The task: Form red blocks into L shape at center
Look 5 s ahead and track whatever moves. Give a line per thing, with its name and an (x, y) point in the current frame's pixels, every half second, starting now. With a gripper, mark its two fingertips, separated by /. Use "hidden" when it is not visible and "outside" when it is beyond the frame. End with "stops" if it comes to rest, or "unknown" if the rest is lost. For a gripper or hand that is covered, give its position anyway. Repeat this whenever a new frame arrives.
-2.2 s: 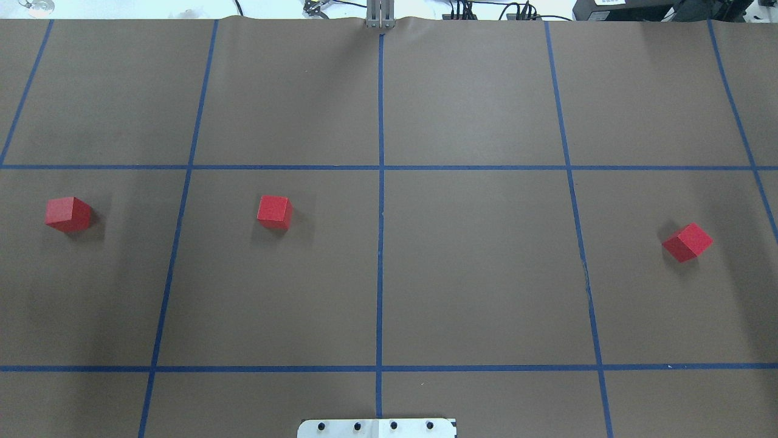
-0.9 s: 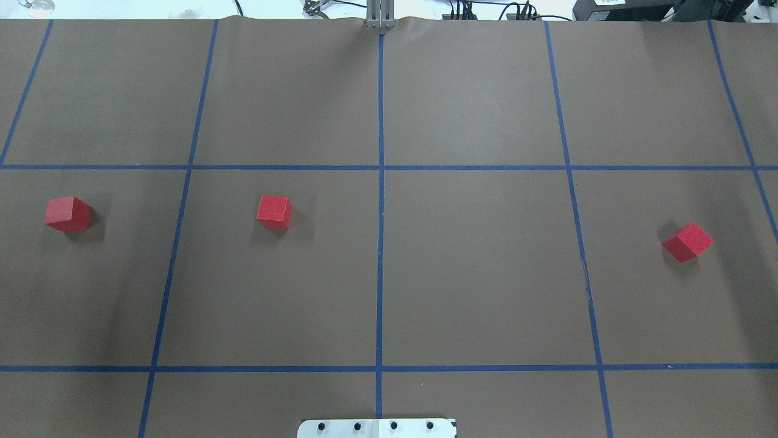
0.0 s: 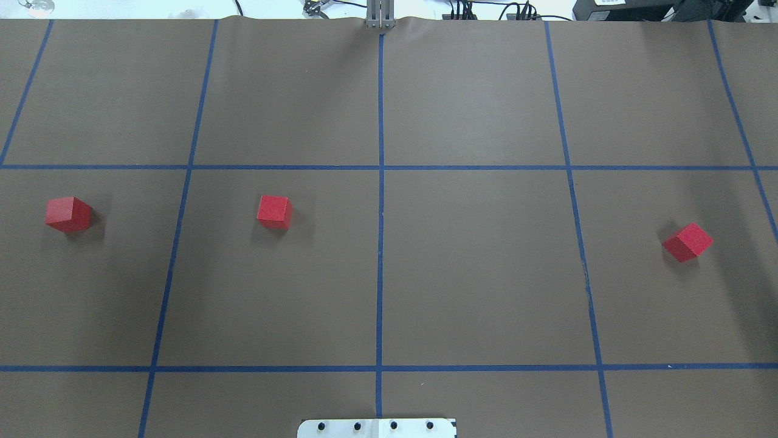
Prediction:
red block: (687, 242) (687, 242) (687, 242) (687, 242) (687, 242) (687, 242) (686, 242) (639, 230) (544, 206) (451, 198) (364, 224)
robot's right gripper: outside outside (756, 178)/outside (702, 219)/(733, 196) (686, 241)/(717, 220) (680, 249)/(712, 229) (678, 251)/(706, 233) (674, 244)/(693, 232) (575, 191)/(599, 186) (416, 194)/(445, 194) (347, 223)/(374, 224)

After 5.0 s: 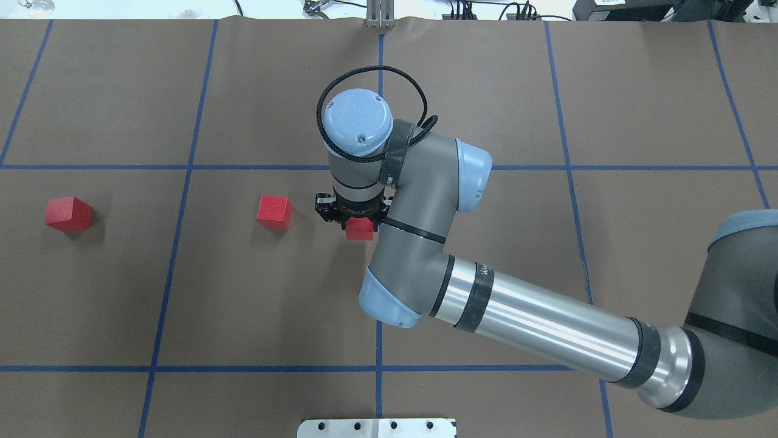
red block: (360, 225) (367, 234) (377, 238) stops
robot's left gripper: outside outside outside outside outside outside outside (81, 101)/(121, 114) (207, 166)/(250, 168) (238, 200)/(284, 203) (246, 201)/(290, 211)
robot's right gripper: (347, 224)/(374, 225) (354, 237)/(380, 237) (364, 239)/(390, 239) (367, 239)/(393, 240) (366, 240)/(393, 240) (353, 233)/(399, 234) (407, 136)/(455, 140) (606, 55)/(654, 53) (747, 97)/outside (763, 112)/outside (764, 113)/outside

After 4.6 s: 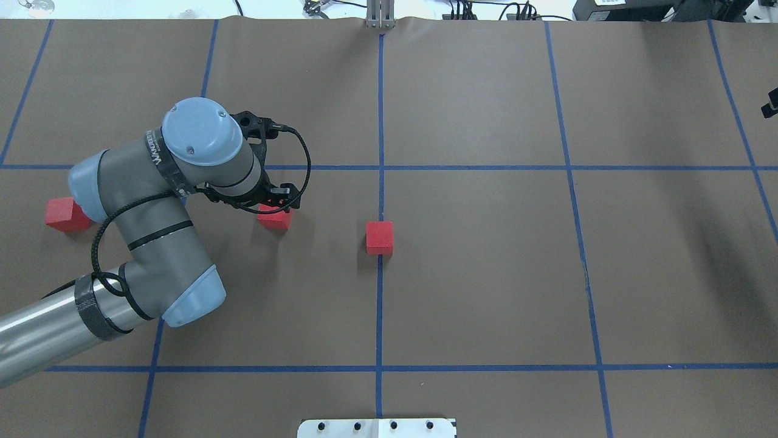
red block: (274, 212) (274, 212) (273, 212) (273, 213) (276, 215) (311, 204) (354, 190) (370, 197) (376, 207) (378, 211) (379, 216)
robot's left gripper: (240, 203)/(286, 207) (247, 200)/(291, 211) (250, 200)/(293, 210) (256, 203)/(291, 209) (270, 210)/(295, 215) (307, 195)/(333, 199) (348, 181)/(374, 182) (361, 194)/(388, 195) (366, 203)/(392, 204) (367, 209)/(393, 209) (368, 212)/(394, 213)

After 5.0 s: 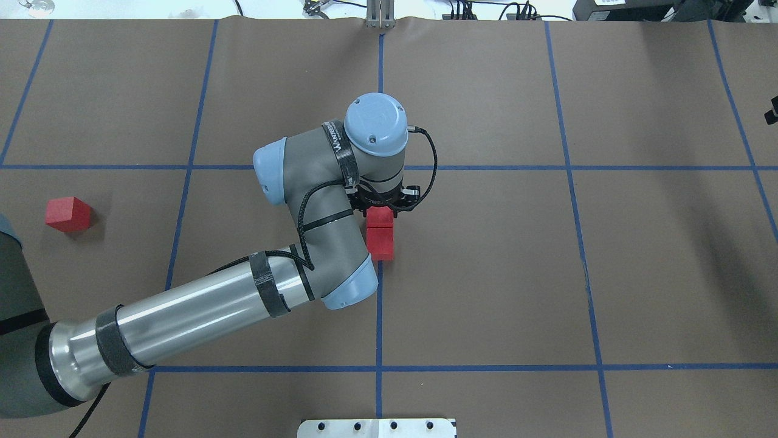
robot's left gripper: (368, 212)/(394, 213) (368, 214)/(394, 214) (369, 215)/(395, 216) (368, 216)/(394, 217) (368, 216)/(394, 217) (368, 216)/(394, 217) (367, 214)/(393, 215) (367, 214)/(393, 215) (365, 214)/(394, 215) (362, 211)/(397, 213) (330, 182)/(375, 189)

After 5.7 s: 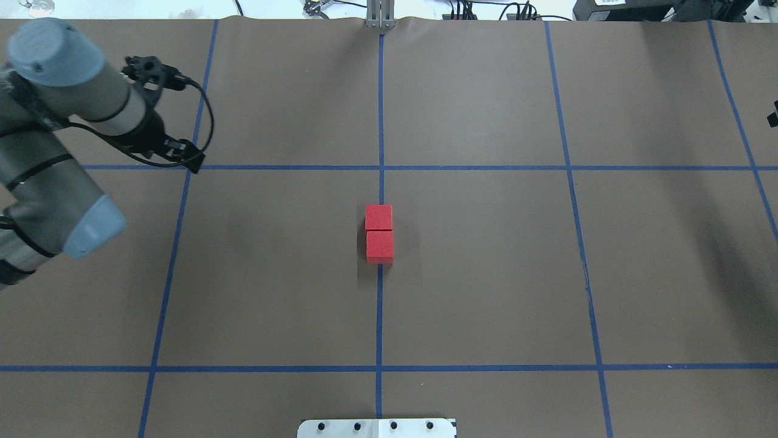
red block: hidden (68, 214) (68, 214) (68, 214) (68, 214) (69, 214) (98, 200) (177, 164) (236, 151) (264, 172) (292, 187)
robot's left gripper: (116, 155)/(160, 168) (42, 182)/(88, 190) (36, 194)/(80, 198) (37, 197)/(80, 200) (43, 203)/(78, 205) (54, 210)/(82, 212) (86, 184)/(111, 188) (170, 121)/(190, 135) (240, 133)/(257, 151) (267, 162)/(279, 184) (297, 176)/(301, 201)
robot's right gripper: (769, 122)/outside (771, 124)/outside (773, 129)/outside (772, 128)/outside (772, 127)/outside (772, 127)/outside (772, 127)/outside (774, 131)/outside (776, 136)/outside outside outside

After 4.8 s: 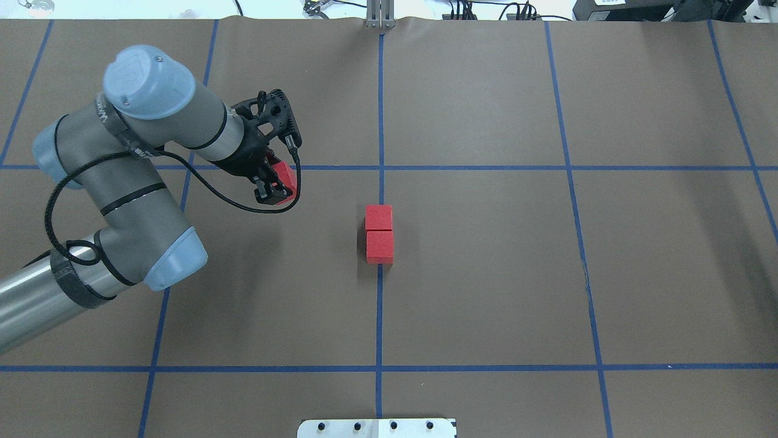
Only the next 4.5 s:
red block: (278, 183) (307, 191) (333, 200) (344, 211) (352, 221) stops
robot's left gripper: (281, 168)/(289, 193) (308, 182)/(310, 208) (336, 185)/(337, 210) (350, 197)/(351, 221) (357, 209)/(358, 234) stops

